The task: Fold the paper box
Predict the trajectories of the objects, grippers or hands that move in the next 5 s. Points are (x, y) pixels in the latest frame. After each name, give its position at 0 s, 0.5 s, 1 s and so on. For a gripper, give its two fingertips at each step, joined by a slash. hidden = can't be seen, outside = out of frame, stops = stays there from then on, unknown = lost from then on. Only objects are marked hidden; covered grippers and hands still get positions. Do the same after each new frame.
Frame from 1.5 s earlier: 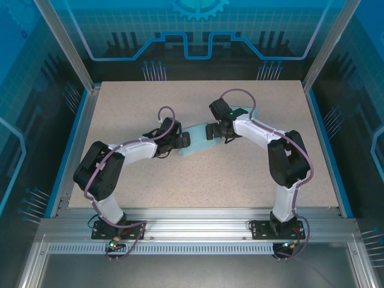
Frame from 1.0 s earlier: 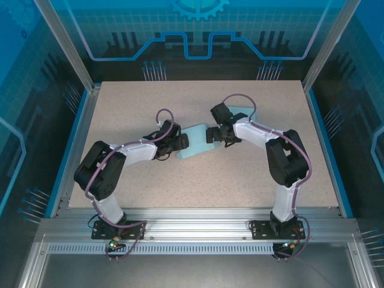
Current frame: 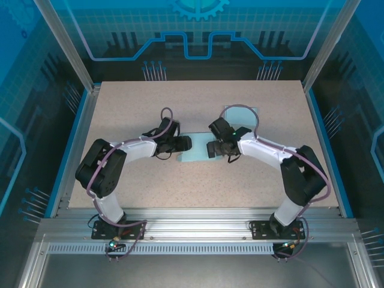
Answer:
light blue paper box: (200, 146) (200, 146) (201, 145) (202, 146) (205, 149) (209, 153) stops
robot's left gripper: (177, 146)/(188, 145) (169, 142)/(185, 140) (150, 141)/(167, 136) (147, 143)/(164, 138) (145, 143)/(162, 138) (143, 142)/(161, 138) (148, 140)/(166, 137) (163, 138)/(178, 138) (180, 127)/(190, 134) (184, 133)/(189, 140) (189, 135)/(193, 140)
robot's right gripper: (214, 151)/(235, 148) (203, 165)/(218, 151) (201, 168)/(210, 152) (200, 157)/(206, 147) (201, 145)/(202, 145) (202, 145)/(202, 145) (212, 151)/(212, 151) (208, 148)/(210, 146) (206, 148)/(214, 138) (229, 151)/(240, 147) (232, 157)/(242, 157)

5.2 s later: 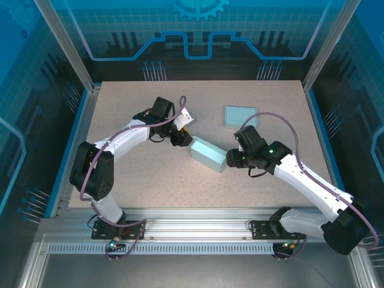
robot's left gripper: (189, 136)/(193, 141) (193, 140)/(193, 141) (194, 139)/(194, 139) (190, 144)/(190, 144) (189, 145)/(189, 145) (189, 147)/(189, 147) (189, 147)/(189, 147) (190, 147)/(190, 147) stops
robot's right gripper: (230, 159)/(240, 158) (227, 156)/(234, 156) (229, 157)/(230, 157) (226, 150)/(228, 150) (219, 143)/(229, 141) (224, 141)/(233, 140) (227, 145)/(233, 144) (227, 145)/(228, 145) (227, 143)/(227, 143) (227, 143)/(228, 143) (227, 147)/(228, 147)

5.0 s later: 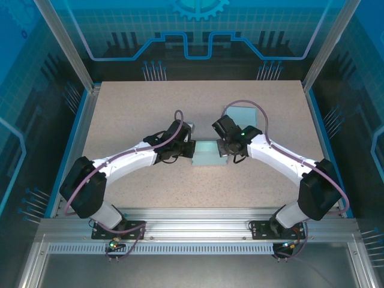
robot's left gripper: (192, 148)/(193, 148) (192, 151)/(194, 151) (187, 157)/(202, 160) (181, 144)/(200, 144) (181, 149)/(198, 147) (183, 151)/(196, 148) (186, 150)/(197, 147) (186, 150)/(197, 147) (187, 150)/(194, 148) (186, 147)/(188, 147) (179, 142)/(192, 146)
robot's right gripper: (227, 147)/(228, 147) (229, 154)/(229, 154) (228, 154)/(229, 154) (227, 154)/(227, 154) (227, 154)/(227, 154) (224, 155)/(232, 154) (219, 153)/(234, 151) (223, 149)/(237, 150) (222, 148)/(230, 150) stops

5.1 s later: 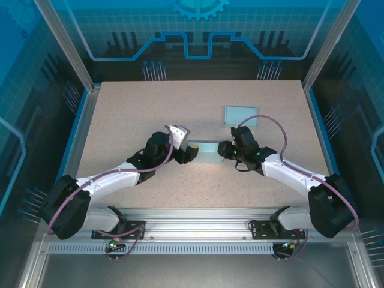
light blue paper box: (206, 152) (206, 152) (206, 151) (204, 148) (196, 130) (198, 125) (198, 121) stops
robot's left gripper: (184, 138)/(197, 147) (200, 138)/(205, 155) (202, 142)/(204, 154) (200, 141)/(202, 149) (189, 125)/(192, 132) (193, 121)/(195, 127) (191, 125)/(195, 142) (167, 109)/(186, 122) (131, 130)/(154, 132) (124, 137)/(145, 137) (123, 135)/(144, 135)
robot's right gripper: (221, 148)/(228, 149) (221, 147)/(227, 148) (221, 147)/(227, 148) (223, 151)/(233, 152) (234, 146)/(256, 148) (247, 145)/(271, 149) (248, 144)/(272, 148) (250, 141)/(274, 142) (252, 142)/(275, 140) (260, 138)/(283, 138) (259, 138)/(282, 137)

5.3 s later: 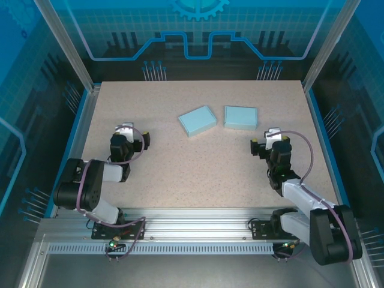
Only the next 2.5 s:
robot's right gripper: (256, 139)/(279, 137) (250, 140)/(271, 135) (249, 137)/(269, 133) (248, 133)/(268, 130) stops

